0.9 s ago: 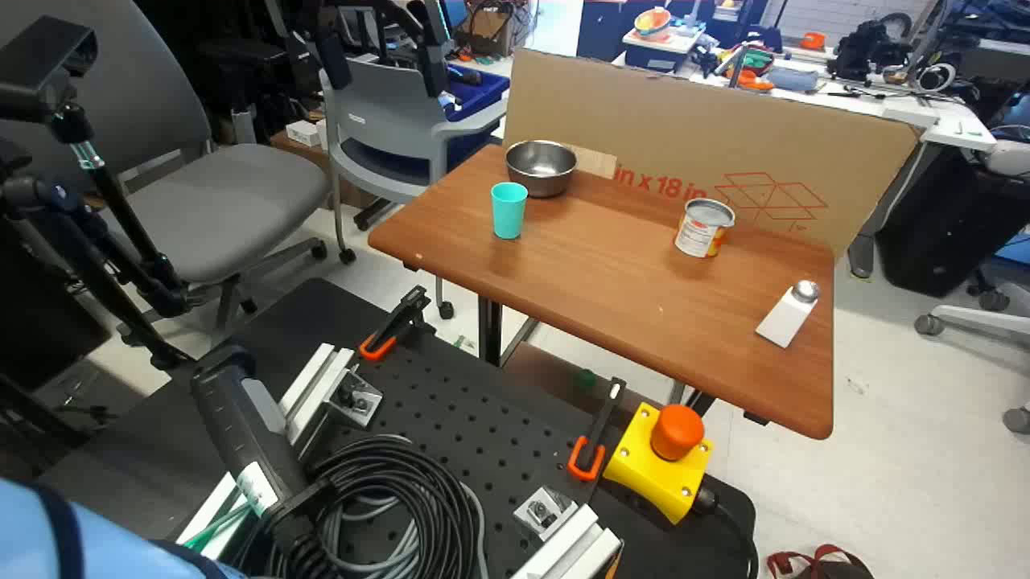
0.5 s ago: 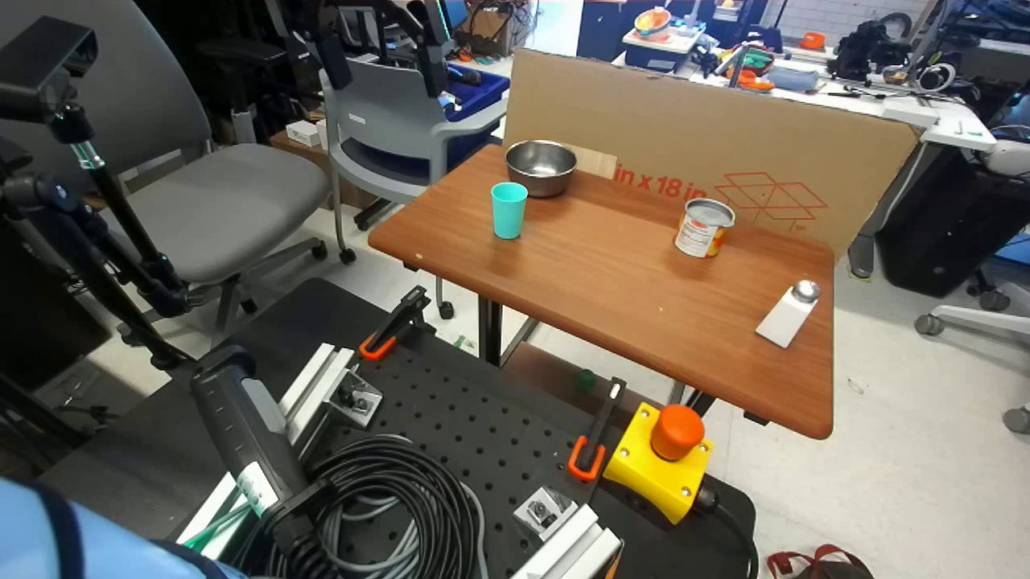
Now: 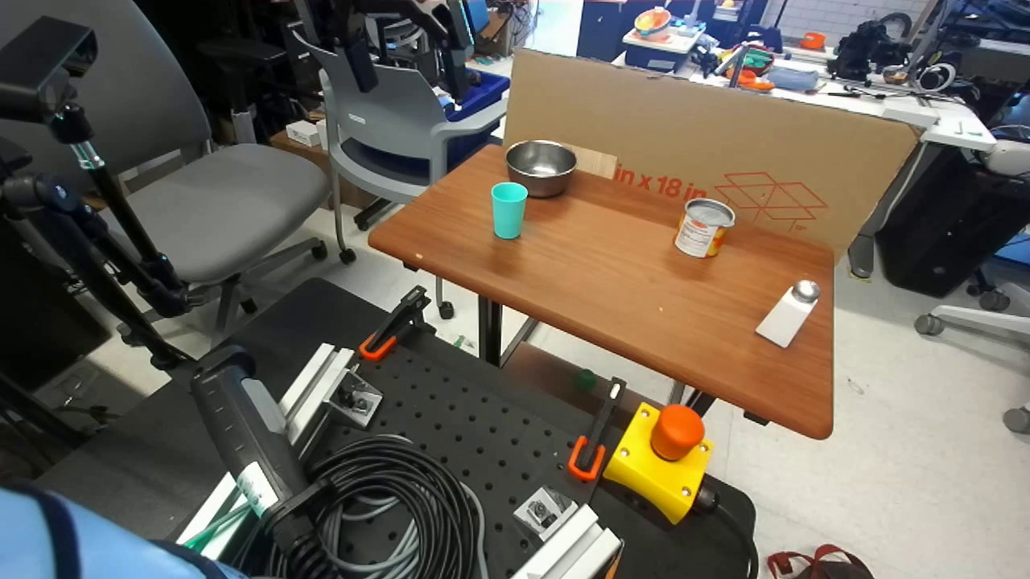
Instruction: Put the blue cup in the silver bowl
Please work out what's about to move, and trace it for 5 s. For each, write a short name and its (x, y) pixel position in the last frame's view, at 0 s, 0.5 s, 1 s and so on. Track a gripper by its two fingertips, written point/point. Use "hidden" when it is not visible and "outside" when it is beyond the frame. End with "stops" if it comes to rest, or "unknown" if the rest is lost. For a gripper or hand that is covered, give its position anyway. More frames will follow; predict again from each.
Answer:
blue cup: (509, 211) (509, 211) (509, 211) (509, 211) (507, 209) (500, 203) (492, 197) (499, 179) (532, 136) (549, 121) (547, 139)
black robot gripper: (369, 90)/(460, 98) (447, 117)/(524, 125) (454, 144)/(520, 156) (443, 162)/(504, 176) (445, 173)/(499, 187) (456, 174)/(491, 184) (466, 176)/(484, 181) (484, 163)/(490, 164) (517, 121)/(523, 122) (534, 106)/(540, 108) (533, 122)/(539, 125)

